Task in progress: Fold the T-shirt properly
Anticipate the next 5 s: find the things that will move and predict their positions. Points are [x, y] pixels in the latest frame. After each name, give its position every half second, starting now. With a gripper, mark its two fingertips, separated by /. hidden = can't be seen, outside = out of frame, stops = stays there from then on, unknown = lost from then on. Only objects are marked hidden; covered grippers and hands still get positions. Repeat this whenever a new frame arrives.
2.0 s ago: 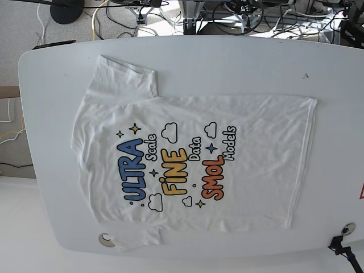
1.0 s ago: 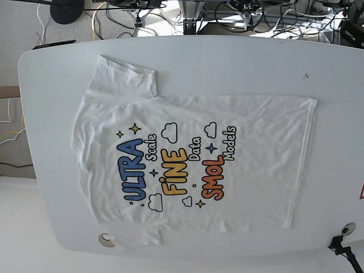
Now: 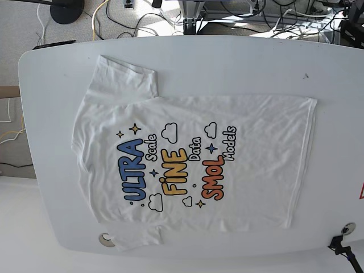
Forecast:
robot's left gripper: outside outside outside outside outside outside [305, 13]/[294, 11] [319, 70]/[308, 69] [331, 91]/[322, 92] [337, 92]/[328, 93] [333, 92]/[324, 93]
robot's right gripper: outside outside outside outside outside outside [137, 7]/[118, 10] [118, 63]/[99, 62] [97, 74]/[85, 68] [102, 70]/[94, 62] [110, 74]/[102, 66]

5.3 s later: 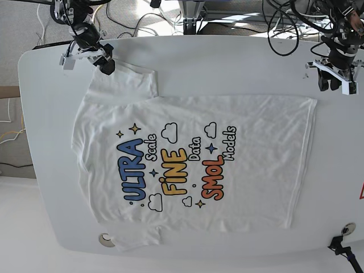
white printed T-shirt: [185, 158] [185, 158] [185, 158] [188, 155] [191, 151] [193, 147] [194, 142] [195, 142] [197, 150] stops
robot's left gripper: [333, 92]/[324, 92] [333, 95]/[325, 96] [326, 99]/[312, 99] [317, 111]/[303, 111] [311, 110]/[310, 110] [315, 78]/[314, 78] [312, 74]/[311, 74] [319, 114]/[318, 114] [319, 130]/[318, 130] [319, 137]/[319, 137] [329, 139]/[315, 140]
robot's right gripper: [111, 76]/[105, 70] [107, 75]/[107, 74] [108, 75]/[108, 74] [108, 75]/[107, 75] [108, 75]/[108, 74] [108, 51]/[107, 51] [108, 63]/[108, 63] [109, 122]/[109, 122] [108, 151]/[108, 150] [110, 158]/[110, 158] [110, 169]/[106, 164]

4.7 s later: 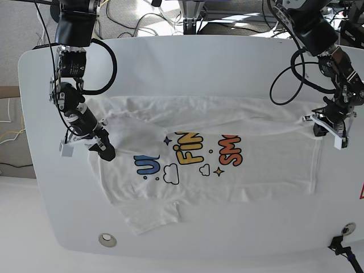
white printed T-shirt: [198, 152] [198, 152] [198, 152] [198, 152] [197, 152] [198, 152] [200, 143] [195, 107] [192, 99] stops
robot's left gripper: [319, 138]/[319, 138] [342, 155]/[317, 156] [344, 135]/[315, 126] [343, 122]/[314, 112] [342, 117]/[315, 111] [331, 117]/[305, 113] [317, 109]/[315, 109] [310, 60]/[309, 60] [319, 62]/[301, 54] [356, 106]/[330, 99] [338, 155]/[315, 151]
robot's right gripper: [110, 161]/[110, 161] [121, 175]/[107, 164] [103, 129]/[82, 129] [93, 118]/[75, 116] [88, 115]/[86, 114] [90, 115]/[88, 114] [93, 102]/[92, 102] [83, 60]/[82, 60] [85, 62]/[72, 61] [79, 97]/[59, 97] [95, 161]/[76, 160]

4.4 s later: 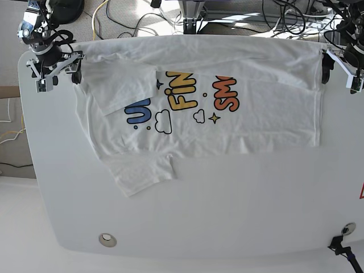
robot's left gripper: [352, 94]/[327, 86] [342, 149]/[317, 143] [333, 153]/[311, 151] [332, 145]/[310, 142] [332, 143]/[310, 140] [317, 147]/[296, 144] [322, 151]/[301, 149] [328, 147]/[307, 147] [315, 149]/[306, 148] [312, 153]/[312, 153] [311, 153]/[311, 153]
robot's right gripper: [78, 86]/[59, 86] [91, 152]/[72, 151] [106, 192]/[88, 190] [124, 179]/[107, 176] [131, 178]/[121, 176] [126, 175]/[126, 175] [127, 174]/[126, 174] [127, 173]/[126, 173] [126, 173]/[126, 173] [127, 172]/[126, 172] [121, 167]/[120, 167]

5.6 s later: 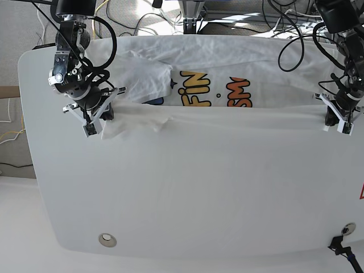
white printed T-shirt: [212, 84] [217, 78] [219, 76] [220, 81] [219, 92] [217, 98] [215, 94] [210, 89] [209, 88] [209, 88] [208, 92]
robot's left gripper: [330, 128]/[329, 127] [335, 117]/[334, 117] [336, 113]/[335, 113] [351, 126]/[350, 126] [337, 145]/[336, 145] [336, 153]/[336, 153] [335, 117]/[334, 117] [329, 103]/[325, 102] [358, 134]/[336, 124] [347, 121]/[334, 116] [298, 85]/[298, 85]
robot's right gripper: [111, 120]/[111, 120] [112, 107]/[111, 108] [112, 104]/[112, 104] [114, 102]/[114, 102] [111, 129]/[110, 129] [109, 136]/[108, 136] [110, 117]/[110, 117] [113, 112]/[106, 113] [118, 125]/[100, 128] [127, 124]/[126, 125] [137, 108]/[137, 108]

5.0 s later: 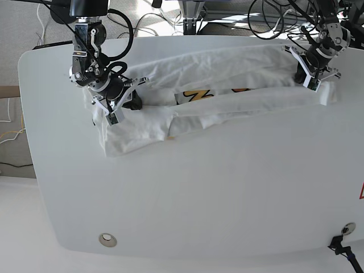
white printed T-shirt: [208, 92] [206, 107] [204, 108] [204, 108] [204, 108] [204, 108] [205, 108] [205, 105] [205, 104] [200, 105] [199, 105]
robot's left gripper: [298, 85]/[298, 85] [317, 121]/[316, 121] [345, 138]/[332, 135] [330, 141]/[318, 138] [323, 142]/[311, 138] [320, 141]/[316, 140] [327, 141]/[327, 141] [327, 119]/[326, 119] [342, 119]/[328, 111] [344, 141]/[327, 135] [350, 116]/[335, 116]
robot's right gripper: [137, 108]/[137, 108] [132, 110]/[132, 110] [132, 111]/[132, 111] [132, 111]/[132, 111] [132, 111]/[132, 111] [132, 111]/[132, 111] [132, 111]/[132, 111] [132, 111]/[132, 111] [132, 111]/[132, 111] [129, 124]/[126, 125] [143, 124]/[132, 126]

